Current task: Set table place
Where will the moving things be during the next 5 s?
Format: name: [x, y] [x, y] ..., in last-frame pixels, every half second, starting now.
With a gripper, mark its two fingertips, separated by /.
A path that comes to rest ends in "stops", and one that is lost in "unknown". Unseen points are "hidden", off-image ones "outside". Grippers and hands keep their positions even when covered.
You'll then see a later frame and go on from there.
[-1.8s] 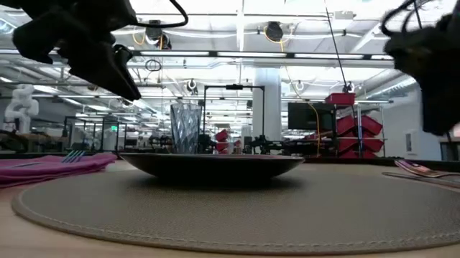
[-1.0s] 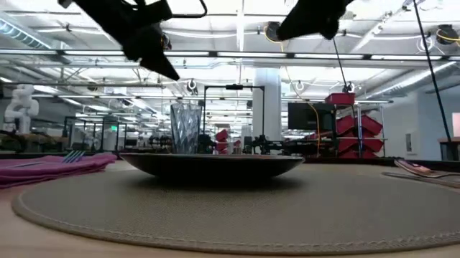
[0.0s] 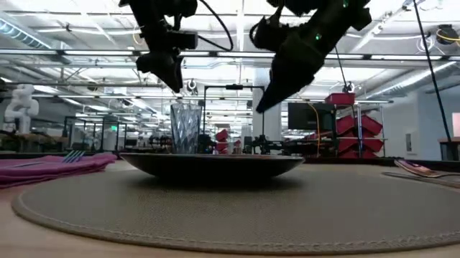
clear faceted drinking glass: [186, 132] [187, 132] [188, 133] [188, 133] [188, 133] [200, 127] [211, 121] [223, 115] [241, 117] [259, 118] [277, 120]
left gripper: [177, 92]/[182, 87] [178, 102]/[183, 97] [179, 113]/[185, 108] [190, 95]/[195, 91] [183, 105]/[188, 101] [192, 102]/[196, 98] [202, 98]/[205, 95] [211, 95]/[214, 92] [228, 95]/[231, 92] [244, 95]/[248, 92] [260, 95]/[264, 92]
right gripper: [259, 113]/[257, 110] [257, 127]/[254, 124] [254, 142]/[252, 138] [255, 142]/[253, 138] [255, 142]/[253, 138] [265, 115]/[263, 112] [276, 89]/[273, 85] [286, 62]/[283, 58] [310, 62]/[307, 58] [334, 61]/[331, 57] [359, 60]/[355, 57]

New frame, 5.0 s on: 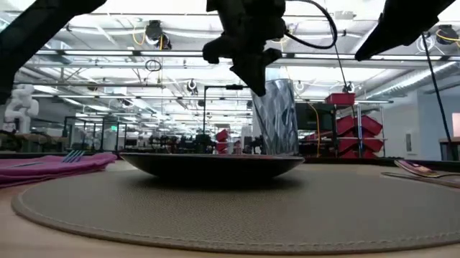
left gripper: [260, 95]/[264, 92] [262, 96]/[267, 93] [263, 97]/[269, 94] [265, 97]/[270, 95] [265, 97]/[271, 94] [269, 87]/[275, 84] [265, 70]/[271, 67] [223, 71]/[229, 68] [172, 76]/[178, 74] [122, 81]/[127, 80] [119, 91]/[125, 90]
right gripper: [359, 60]/[355, 57] [358, 60]/[354, 56] [357, 60]/[354, 56] [356, 59]/[353, 55] [356, 59]/[353, 55] [356, 59]/[353, 55] [356, 59]/[353, 55] [373, 63]/[369, 60] [393, 69]/[388, 66] [413, 75]/[408, 73] [451, 122]/[447, 119]

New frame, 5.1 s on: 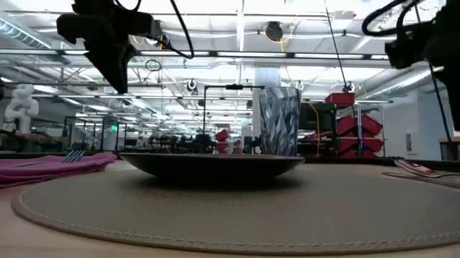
left gripper: [121, 93]/[126, 92] [118, 88]/[125, 87] [109, 84]/[117, 83] [98, 76]/[108, 76] [96, 72]/[107, 72] [95, 70]/[106, 70] [86, 62]/[98, 62] [85, 59]/[97, 60] [104, 58]/[113, 57] outside outside
right gripper: [459, 133]/[456, 130] [459, 172]/[458, 167] [459, 181]/[450, 178] [459, 182]/[452, 179] [459, 183]/[455, 180] [459, 183]/[455, 180] [459, 182]/[451, 179] [447, 176]/[438, 172] [408, 113]/[402, 111] outside outside

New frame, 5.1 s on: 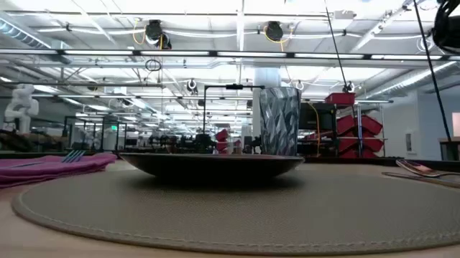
left gripper: outside [93, 11]/[97, 9] [109, 24]/[113, 22] [133, 11]/[135, 6] outside outside [124, 55]/[126, 51] [128, 64]/[131, 61] [131, 69]/[133, 66] stops
right gripper: outside outside [374, 34]/[371, 32] outside outside outside [339, 59]/[336, 56] [336, 75]/[334, 71] [336, 65]/[334, 61] [337, 59]/[335, 55] [336, 62]/[334, 59]

